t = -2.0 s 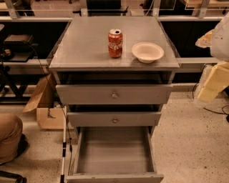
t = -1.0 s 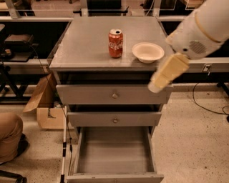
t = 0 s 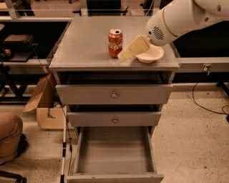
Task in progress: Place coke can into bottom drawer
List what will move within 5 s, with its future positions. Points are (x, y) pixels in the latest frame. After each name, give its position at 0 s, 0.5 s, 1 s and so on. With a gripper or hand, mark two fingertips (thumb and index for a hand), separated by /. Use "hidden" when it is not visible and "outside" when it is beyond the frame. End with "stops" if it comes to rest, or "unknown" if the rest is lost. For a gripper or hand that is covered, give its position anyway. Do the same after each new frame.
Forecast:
robot gripper with yellow fingers: (121, 58)/(141, 37) (130, 45)/(140, 32) (125, 38)/(132, 29) (110, 39)/(122, 27) (100, 38)/(115, 25) (93, 37)/(110, 24) (87, 37)/(104, 24) (93, 39)/(109, 27) (98, 41)/(113, 31) (102, 43)/(114, 32) (106, 41)/(113, 33)
human hand: outside outside outside outside (8, 88)/(1, 87) (16, 90)/(8, 90) (25, 93)/(15, 93) (26, 97)/(15, 97) (26, 102)/(15, 101) (21, 101)/(12, 100) (11, 100)/(3, 100)

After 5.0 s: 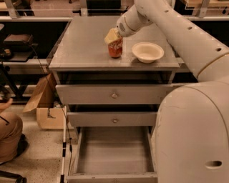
red coke can: (115, 43) (123, 42) (132, 39) (140, 63) (141, 83) (133, 95) (125, 107) (124, 121) (121, 134) (115, 147) (107, 163)
robot gripper with yellow fingers: (106, 41)/(113, 33) (115, 40)/(120, 32) (125, 38)/(129, 29) (133, 62)/(137, 53) (134, 82)/(138, 74) (127, 94)/(131, 87) (120, 105)/(124, 100) (120, 120)/(124, 114) (118, 132)/(121, 128) (112, 144)/(116, 141) (104, 160)/(108, 158)
human hand: (11, 100)/(3, 100) outside outside outside outside outside outside outside outside (6, 163)/(1, 164) (7, 166)/(1, 166)

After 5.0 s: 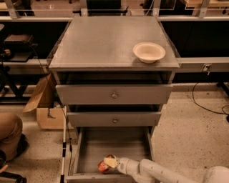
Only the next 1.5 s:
red coke can: (107, 163) (103, 166) stops
robot gripper with yellow fingers: (104, 160)/(108, 158) (101, 164)/(105, 161) (100, 166)/(104, 163) (98, 165)/(105, 162)
human hand: (7, 166)/(1, 166) (5, 161)/(0, 162) (4, 157)/(0, 158) (3, 153)/(0, 155)

